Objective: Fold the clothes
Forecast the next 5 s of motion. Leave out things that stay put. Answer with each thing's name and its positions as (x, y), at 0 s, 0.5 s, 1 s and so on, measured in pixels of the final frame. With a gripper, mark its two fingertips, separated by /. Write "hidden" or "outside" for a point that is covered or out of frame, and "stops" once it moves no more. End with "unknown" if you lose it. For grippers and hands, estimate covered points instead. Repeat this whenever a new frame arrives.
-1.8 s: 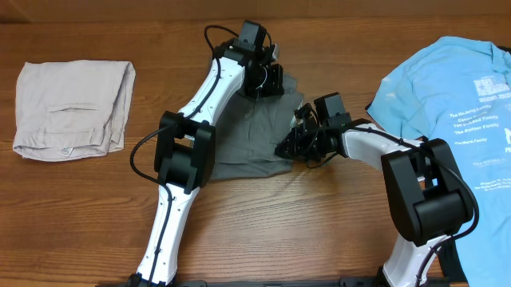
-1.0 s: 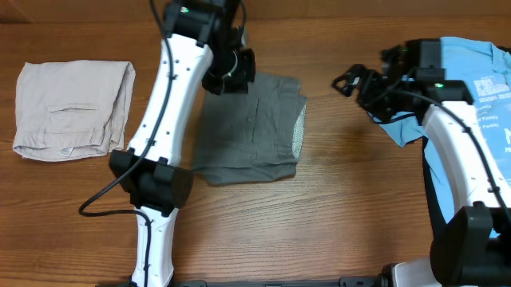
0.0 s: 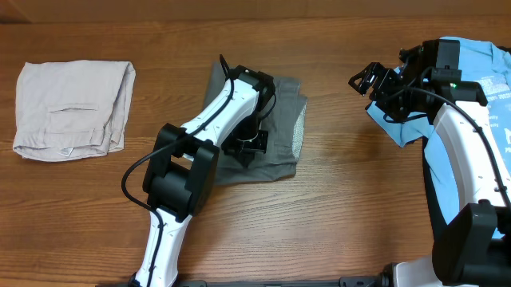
folded dark gray shorts: (249, 125) (249, 125) (251, 123) (240, 108) (225, 104) (225, 104) (224, 106) (221, 109) (219, 112) stops
robot's left gripper: (247, 165)/(247, 165) (236, 165)/(236, 165) (225, 176)/(225, 176) (181, 137)/(182, 136) (163, 111)/(181, 106) (222, 128)/(222, 128) (218, 158)/(218, 158) (188, 162)/(189, 162) (159, 145)/(196, 140) (161, 154)/(195, 140) (171, 161)/(199, 147)

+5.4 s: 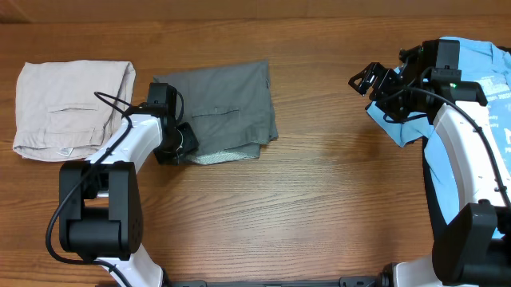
folded dark gray shorts: (217, 112) (211, 109) (186, 88) (149, 81) (114, 76) (95, 77) (85, 83) (80, 97) (78, 101) (77, 106) (77, 109)
robot's left gripper: (181, 156)/(193, 150) (178, 143)/(180, 142) (147, 89)/(148, 89) (109, 78)/(110, 78) (77, 83)/(79, 83) (55, 85)/(57, 84) (37, 93)/(39, 92) (22, 116)/(23, 115) outside/(31, 110) (58, 117)/(58, 117) (95, 141)/(95, 141)

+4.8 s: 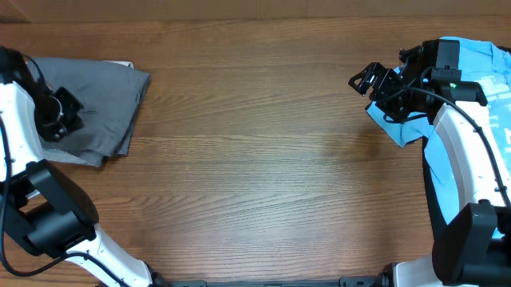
robot's left gripper: (82, 126)/(82, 126) (101, 148)/(102, 148) (99, 85)/(106, 81) (95, 89)/(139, 73) stops
robot's right gripper: (349, 83)/(376, 102) (349, 83)/(376, 102) (349, 83)/(376, 102) (349, 83)/(376, 102) (349, 83)/(376, 102) (349, 83)/(376, 102) (341, 76)/(371, 90) (390, 145)/(431, 132) (409, 219)/(451, 201) (386, 160)/(424, 154) (375, 155)/(413, 151)

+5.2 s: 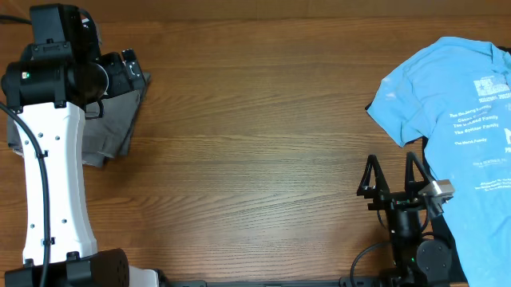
robot's left gripper: (93, 90)/(137, 73) (93, 90)/(137, 73) (93, 90)/(137, 73) (93, 90)/(137, 73) (93, 90)/(137, 73) (93, 90)/(137, 73) (93, 90)/(137, 73) (45, 105)/(104, 85) (29, 192)/(97, 174) (99, 217)/(149, 204) (118, 184)/(157, 173)
robot's right gripper: (369, 157)/(407, 154) (365, 160)/(406, 158) (356, 167)/(400, 158) stops

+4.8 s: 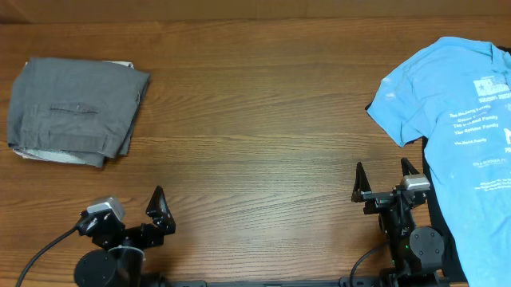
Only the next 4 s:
robot's left gripper: (116, 200)/(157, 188) (118, 168)/(156, 160) (124, 172)/(164, 165) (130, 170)/(174, 169) stops

